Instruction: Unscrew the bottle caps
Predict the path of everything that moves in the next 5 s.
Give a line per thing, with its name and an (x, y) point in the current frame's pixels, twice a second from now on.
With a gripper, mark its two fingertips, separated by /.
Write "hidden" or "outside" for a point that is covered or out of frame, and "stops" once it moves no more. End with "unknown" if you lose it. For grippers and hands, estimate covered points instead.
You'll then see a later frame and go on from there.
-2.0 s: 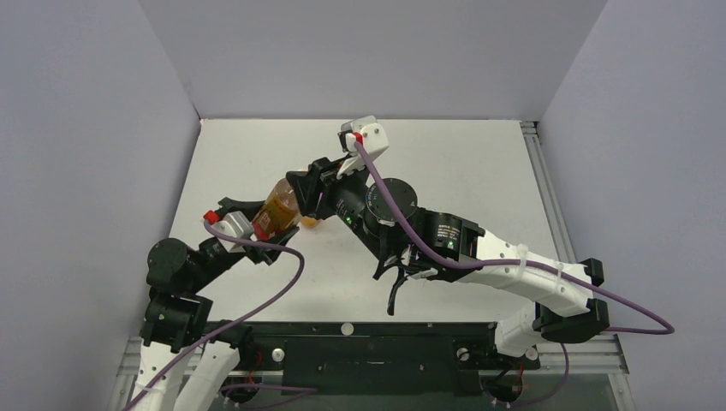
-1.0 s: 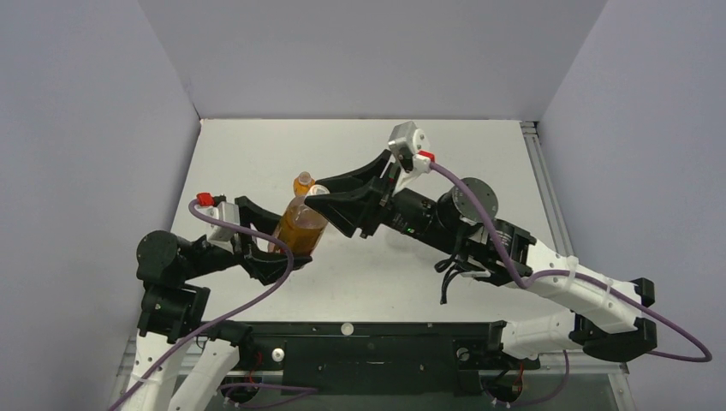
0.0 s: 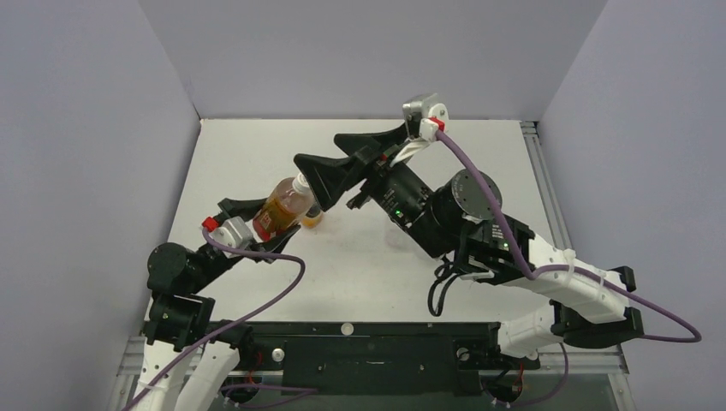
amber tea bottle with red label: (281, 209) (274, 204) (270, 201) (293, 217) (307, 238) (301, 222) (277, 202) (276, 200) (276, 199) (278, 199) (285, 206)
white bottle cap: (302, 182) hidden hidden hidden (327, 203) hidden hidden hidden (296, 161) hidden (301, 167)
robot's left gripper: (281, 199)/(299, 221) (266, 188)/(287, 208) (267, 191)/(288, 211) (306, 217)/(314, 241) (315, 245)/(312, 271) (308, 220)/(314, 245) (280, 191)/(299, 212) (276, 191)/(296, 211) (276, 191)/(296, 211) (277, 192)/(296, 212) (285, 199)/(302, 219)
robot's right gripper: (298, 155)/(334, 135) (271, 171)/(301, 160) (281, 162)/(295, 158) (295, 178)/(305, 169) (308, 210)/(312, 195) (297, 181)/(326, 152) (277, 167)/(321, 151) (281, 166)/(315, 157) (281, 165)/(305, 159) (287, 162)/(302, 158) (288, 166)/(301, 160)

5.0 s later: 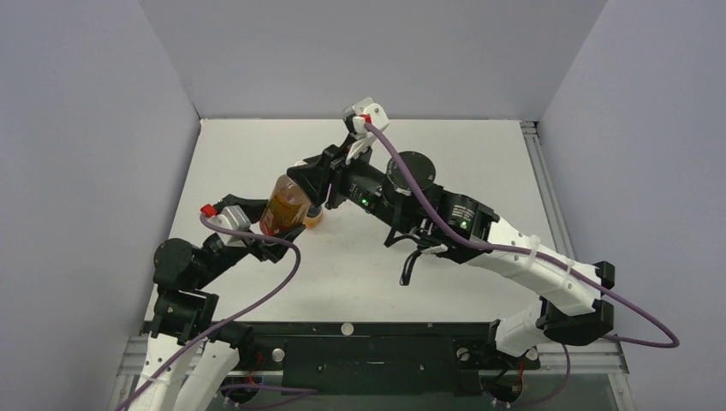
amber tea bottle with red label: (286, 207) (302, 232) (303, 239) (305, 237) (307, 234) (306, 232) (304, 229) (303, 226) (302, 226) (302, 226) (309, 221)
white bottle cap: (301, 167) (325, 181) hidden hidden hidden hidden hidden (451, 230) hidden hidden hidden
robot's left gripper: (288, 201)/(304, 222) (308, 230)/(314, 257) (309, 235)/(314, 262) (306, 234)/(313, 262) (309, 237)/(317, 259) (309, 234)/(317, 257) (307, 229)/(315, 253) (307, 227)/(316, 251) (308, 226)/(316, 250) (308, 225)/(316, 249) (304, 218)/(319, 252)
robot's right gripper: (289, 170)/(301, 163) (315, 193)/(319, 178) (427, 136)/(439, 136) (451, 195)/(460, 198) (450, 216)/(458, 220) (453, 225)/(461, 230) (453, 212)/(472, 225) (443, 144)/(469, 153) (310, 205)/(337, 182) (302, 204)/(313, 192) (307, 199)/(317, 190)

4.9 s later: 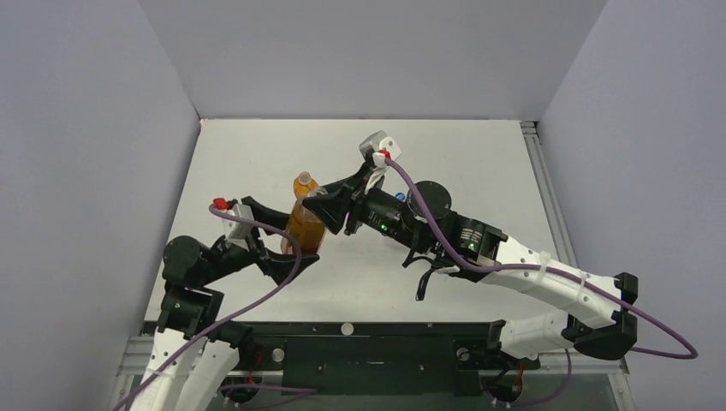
amber tea bottle with red label: (305, 225) (338, 198) (347, 195) (348, 193) (348, 194) hidden hidden (348, 194) stops
robot's left gripper: (304, 218)/(319, 253) (293, 217)/(314, 240) (262, 213)/(295, 229) (258, 209)/(292, 222) (257, 207)/(291, 222) (257, 207)/(291, 223) (257, 207)/(291, 224) (258, 208)/(292, 225) (258, 202)/(292, 218) (258, 209)/(292, 224) (258, 212)/(291, 228)
robot's right gripper: (305, 200)/(315, 191) (329, 170)/(341, 164) (337, 169)/(348, 165) (339, 170)/(349, 167) (343, 168)/(354, 167) (344, 173)/(355, 172) (340, 178)/(360, 176) (335, 172)/(365, 169) (368, 158)/(403, 155) (382, 196)/(413, 187) (385, 203)/(409, 196)

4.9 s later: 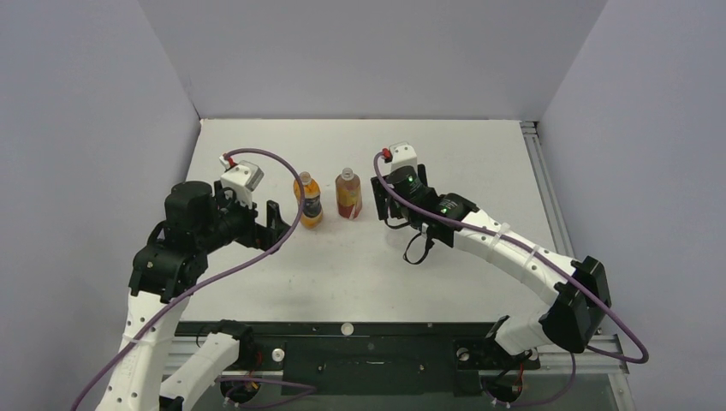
clear bottle with blue cap: (397, 221) (397, 221) (389, 226) (326, 251) (294, 262) (288, 259) (291, 251) (285, 232) (277, 218) (276, 216) (289, 229)
robot's left gripper: (258, 213)/(291, 228) (258, 212)/(291, 228) (269, 221)/(298, 244) (286, 238)/(304, 274) (295, 248)/(307, 287) (298, 251)/(306, 283) (300, 251)/(305, 273) (290, 230)/(301, 250) (279, 216)/(294, 233) (279, 213)/(293, 230) (289, 223)/(301, 240)
robot's right gripper: (383, 202)/(408, 194) (392, 199)/(406, 195) (381, 204)/(393, 200) (339, 230)/(349, 222) (306, 245)/(312, 233) (302, 241)/(308, 229) (299, 236)/(305, 223) (290, 200)/(322, 179) (285, 180)/(309, 172) (280, 178)/(298, 173) (286, 186)/(295, 179)

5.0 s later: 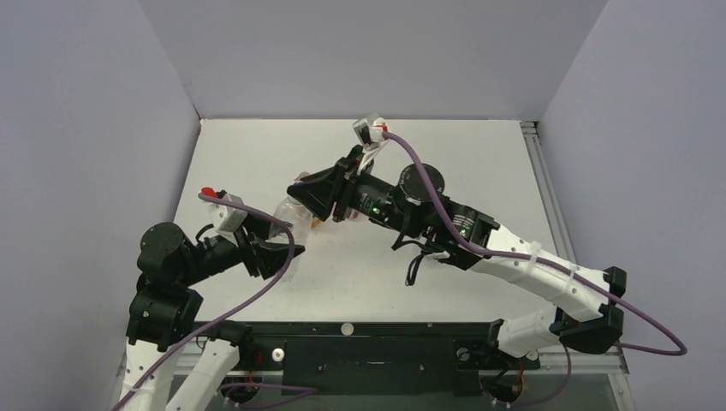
clear bottle with blue cap: (290, 230) (293, 230) (289, 228) (276, 221) (274, 222) (292, 241) (291, 241) (271, 216) (269, 214) (270, 213) (291, 236)
robot's left gripper: (294, 226)/(304, 244) (307, 244)/(307, 266) (286, 213)/(299, 232) (275, 209)/(290, 227) (276, 211)/(291, 229) (306, 248)/(307, 271) (301, 232)/(307, 253) (275, 206)/(290, 223) (272, 205)/(288, 223) (273, 207)/(289, 224) (299, 232)/(306, 253)
robot's right gripper: (289, 189)/(298, 182) (299, 221)/(310, 189) (298, 166)/(330, 148) (269, 184)/(296, 172) (274, 179)/(286, 174) (294, 218)/(300, 205) (296, 216)/(320, 182) (269, 178)/(300, 164) (271, 181)/(293, 172) (277, 175)/(290, 170) (297, 204)/(303, 192)

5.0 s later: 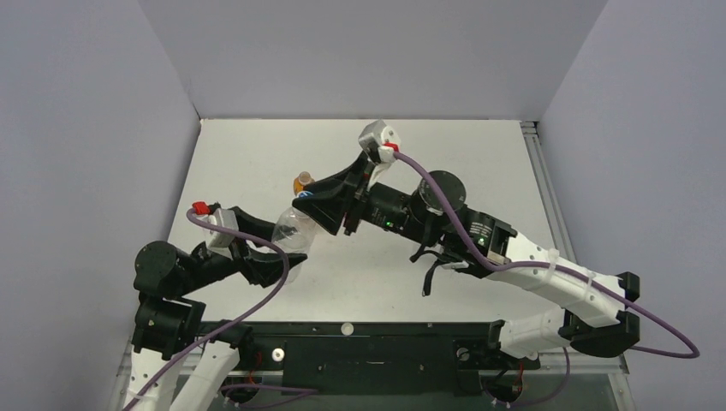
clear bottle with blue cap: (292, 236) (296, 239) (276, 220) (262, 218) (267, 217) (285, 232) (286, 238) (271, 217) (273, 224) (290, 233) (303, 245)
robot's left gripper: (297, 229)/(305, 250) (306, 238)/(309, 261) (276, 201)/(291, 219) (270, 202)/(287, 220) (271, 204)/(288, 221) (300, 233)/(306, 256) (301, 233)/(306, 256) (276, 204)/(292, 223) (274, 207)/(290, 225) (288, 218)/(300, 239) (312, 245)/(312, 268)
robot's right gripper: (294, 201)/(301, 190) (307, 232)/(320, 194) (264, 173)/(301, 155) (265, 183)/(289, 172) (272, 178)/(286, 173) (292, 211)/(299, 198) (291, 233)/(306, 192) (264, 177)/(294, 161) (270, 181)/(285, 174) (282, 193)/(293, 185) (305, 223)/(310, 207)

